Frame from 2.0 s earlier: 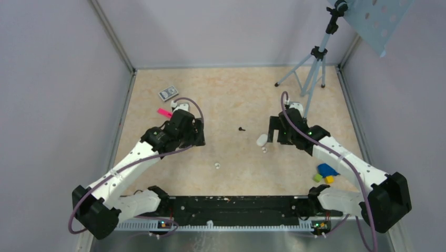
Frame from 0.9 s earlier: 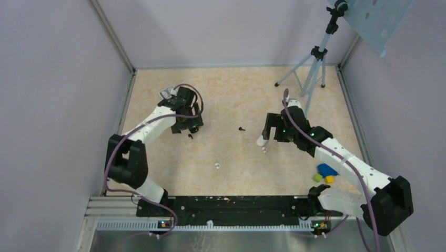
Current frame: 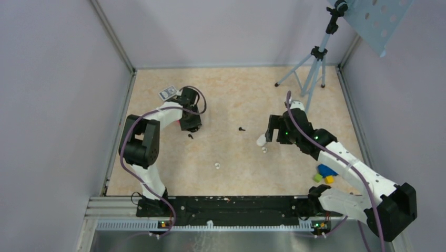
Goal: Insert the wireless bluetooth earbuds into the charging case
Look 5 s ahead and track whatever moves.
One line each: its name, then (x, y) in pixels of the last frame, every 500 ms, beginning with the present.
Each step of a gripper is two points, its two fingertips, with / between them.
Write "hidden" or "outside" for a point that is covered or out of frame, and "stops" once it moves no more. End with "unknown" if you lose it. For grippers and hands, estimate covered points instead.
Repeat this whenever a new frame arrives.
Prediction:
black earbud charging case: (194, 129) (208, 132) (220, 139) (232, 146) stops
robot's left gripper: (189, 130)/(199, 128) (205, 133)/(214, 132) (222, 142)/(231, 144) (221, 136)/(232, 139) (201, 133)/(213, 130) (194, 138)/(210, 132) (195, 138)/(211, 131) (195, 138)/(210, 131) (197, 145)/(211, 135) stops
robot's right gripper: (266, 134)/(286, 136) (262, 135)/(281, 136) (250, 130)/(262, 136) (243, 139)/(255, 142) (238, 149)/(254, 145) (233, 149)/(247, 140) (230, 150)/(240, 144) stops

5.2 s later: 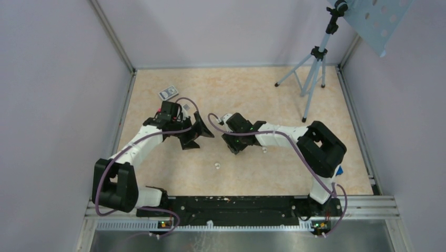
black earbud charging case: (233, 147) (229, 144) (225, 142) (223, 140) (223, 141) (225, 138) stops
robot's left gripper: (200, 146)/(213, 136) (207, 150)/(217, 139) (213, 144)/(219, 134) (218, 144)/(223, 137) (223, 142)/(225, 139) (223, 139)/(225, 137) stops
robot's right gripper: (233, 150)/(238, 145) (227, 147)/(234, 143) (223, 146)/(230, 141) (222, 145)/(228, 140) (222, 145)/(228, 141) (226, 141)/(237, 134) (233, 128)/(243, 127) (230, 134)/(240, 133) (230, 134)/(240, 133) (233, 134)/(244, 133) (234, 128)/(243, 129)

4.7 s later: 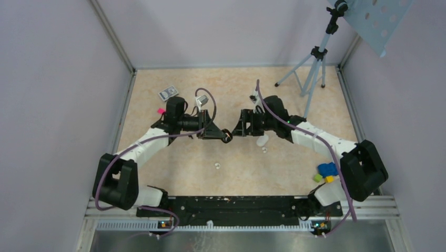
robot's right gripper: (232, 133)/(243, 133) (232, 126)/(237, 127) (226, 136)/(228, 136) (226, 136)/(227, 136) (228, 135)/(230, 134) (229, 135)/(231, 135) (227, 135)/(230, 135) (231, 137)/(231, 137) (230, 134)/(230, 135) (229, 132)/(229, 133) (229, 128)/(228, 129)

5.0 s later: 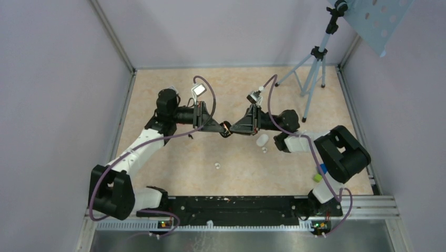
robot's left gripper: (224, 130)/(224, 130) (224, 128)/(224, 128) (223, 128)/(222, 129) (223, 127)/(222, 127) (222, 127)/(222, 128) (223, 127)/(222, 128) (222, 127)/(223, 128) (219, 120)/(222, 122) (222, 118)/(225, 119) (229, 124)/(231, 125) (230, 127)/(232, 128)
robot's right gripper: (229, 128)/(228, 129) (230, 126)/(228, 127) (230, 123)/(228, 126) (236, 120)/(233, 122) (227, 125)/(228, 125) (227, 126)/(227, 126) (227, 124)/(227, 124) (235, 118)/(235, 118) (237, 127)/(237, 127) (235, 129)/(235, 129) (233, 128)/(233, 128)

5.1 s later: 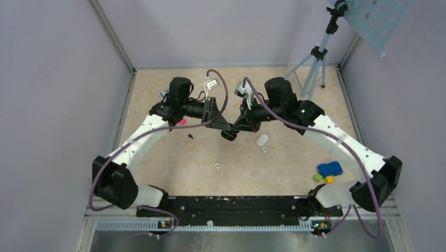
black earbud charging case: (229, 132) (229, 134) (230, 133) (231, 131) (229, 126) (221, 117) (217, 113) stops
robot's left gripper: (231, 128)/(232, 128) (232, 126)/(232, 127) (232, 126)/(232, 126) (232, 125)/(232, 125) (228, 117)/(229, 118) (214, 109)/(215, 110) (213, 107)/(214, 107) (212, 107)/(213, 108) (211, 107)/(212, 107) stops
robot's right gripper: (233, 127)/(233, 127) (232, 128)/(232, 128) (232, 128)/(233, 127) (235, 124)/(241, 116) (240, 110)/(249, 107) (231, 112)/(238, 121) (222, 109)/(227, 120) (218, 108)/(221, 116) (217, 110)/(218, 115) stops

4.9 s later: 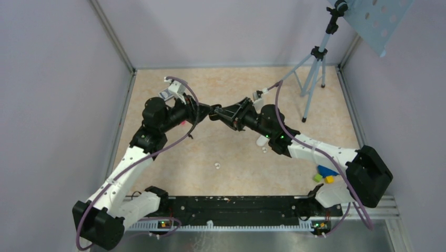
black earbud charging case: (216, 113) (219, 112) (227, 115) (228, 126) (228, 128) (227, 127) (226, 130) stops
robot's left gripper: (210, 106)/(213, 108) (201, 101)/(216, 107) (213, 107)/(223, 113) (217, 119)/(223, 121) (220, 128)/(224, 128) (222, 127)/(223, 126) (222, 126)/(223, 126) (224, 128)/(224, 128) stops
robot's right gripper: (215, 111)/(216, 115) (217, 109)/(218, 112) (227, 114)/(228, 115) (229, 126)/(230, 125) (229, 128)/(229, 126) (229, 126)/(228, 124) (227, 130)/(226, 127) stops

